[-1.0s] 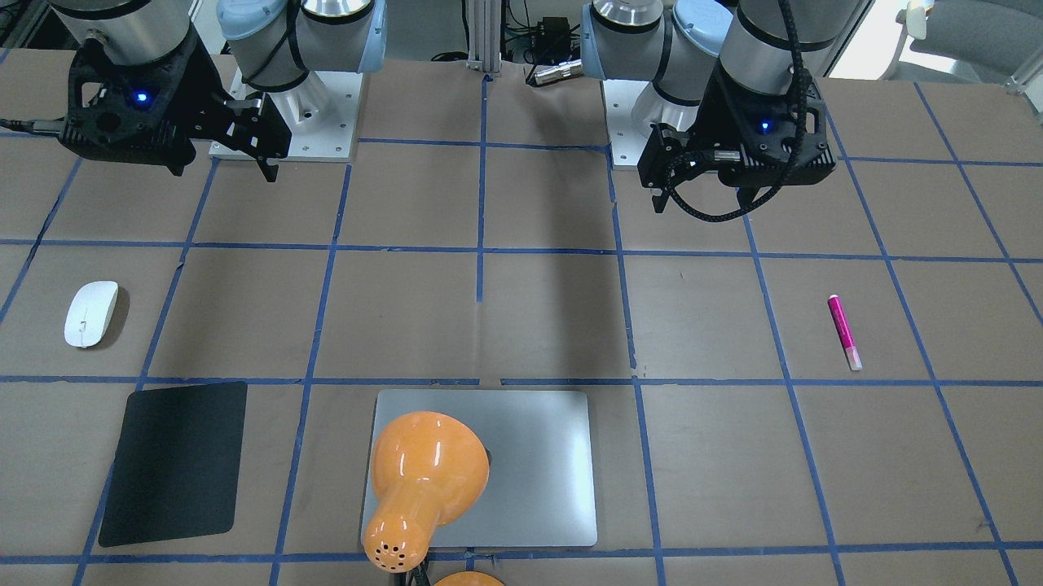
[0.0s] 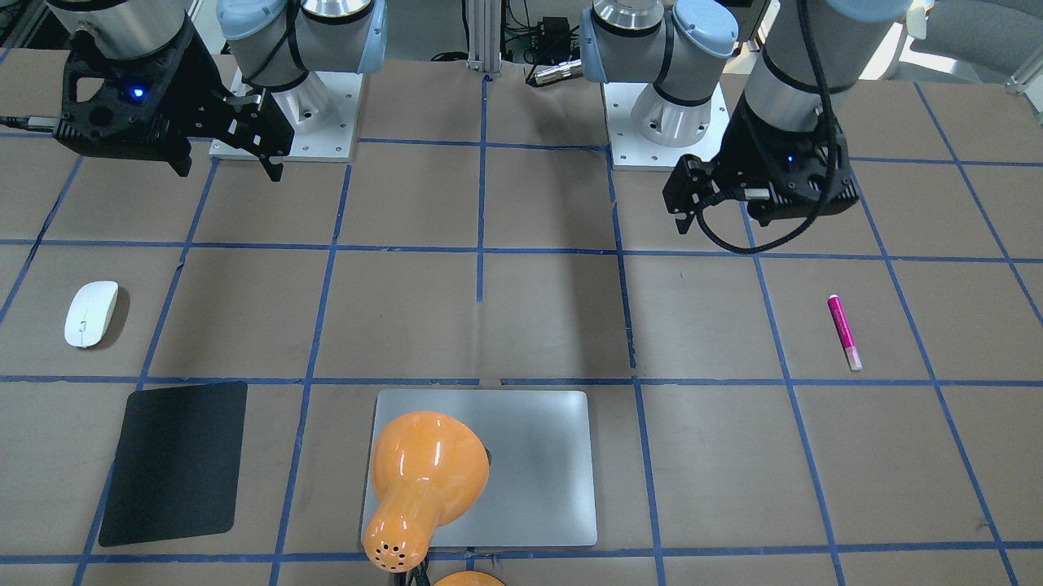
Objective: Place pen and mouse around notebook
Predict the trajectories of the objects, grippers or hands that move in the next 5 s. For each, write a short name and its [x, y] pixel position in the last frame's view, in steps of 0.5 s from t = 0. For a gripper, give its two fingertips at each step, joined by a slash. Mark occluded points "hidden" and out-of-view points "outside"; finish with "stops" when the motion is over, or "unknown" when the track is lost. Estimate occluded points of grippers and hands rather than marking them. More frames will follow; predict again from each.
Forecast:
pink pen: [844, 332] [844, 332] [844, 332] [844, 332] [819, 331] [792, 330] [744, 326] [617, 313] [517, 304] [489, 308] [479, 314]
white computer mouse: [91, 313] [91, 313] [91, 313] [91, 313] [91, 313] [91, 313] [91, 313] [91, 313] [91, 313] [85, 315] [69, 350]
robot's left gripper: [758, 224]/[685, 231] [812, 298]/[750, 301] [862, 331]/[807, 329] [870, 333]/[821, 334] [846, 336]/[832, 337] [836, 333]/[827, 335] [747, 330]/[740, 336] [603, 312]/[598, 320] [518, 300]/[516, 309] [491, 308]/[490, 318] [486, 304]/[480, 325]
robot's right gripper: [275, 178]/[191, 173] [155, 224]/[74, 214] [27, 297]/outside [52, 328]/outside [98, 327]/[34, 329] [112, 326]/[51, 330] [120, 322]/[60, 325] [121, 316]/[64, 318] [115, 317]/[76, 319] [106, 318]/[67, 319] [87, 348]/[44, 347]

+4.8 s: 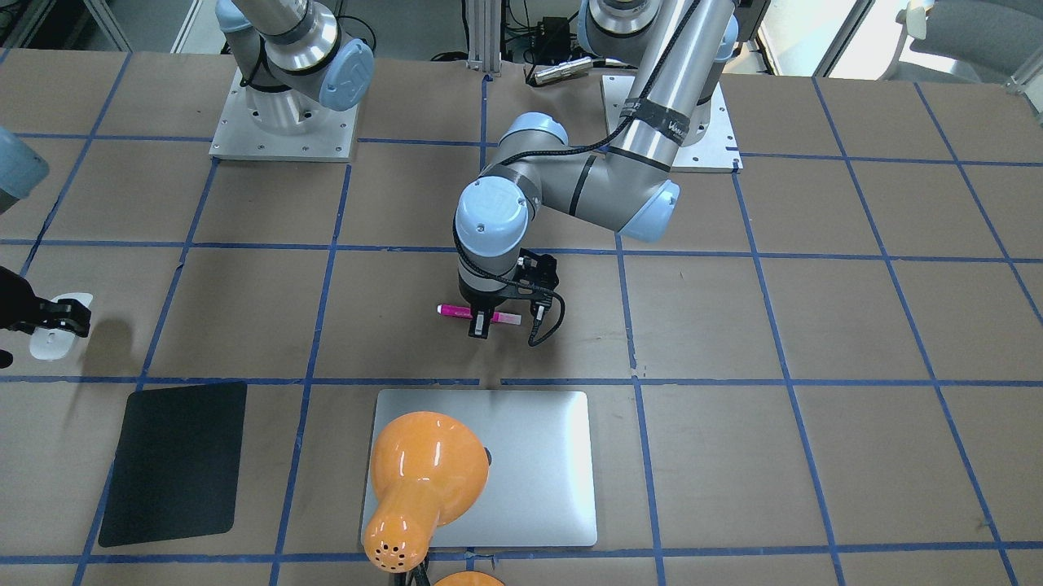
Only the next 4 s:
white computer mouse: [60, 326] [85, 397] [109, 464] [133, 464] [158, 464] [174, 464] stops
robot's left gripper: [485, 311]/[483, 321] [507, 273]/[477, 314] [572, 229]/[520, 261] [680, 197]/[610, 198] [703, 206]/[627, 199] [707, 209]/[631, 203] [709, 210]/[633, 204] [713, 210]/[636, 205] [722, 210]/[645, 206]
robot's right gripper: [87, 332]/[45, 331] [109, 389]/[62, 389] [139, 466]/[89, 470] [192, 479]/[146, 482] [204, 461]/[146, 465] [182, 419]/[106, 421] [202, 294]/[118, 284] [237, 204]/[156, 191] [264, 175]/[184, 166]

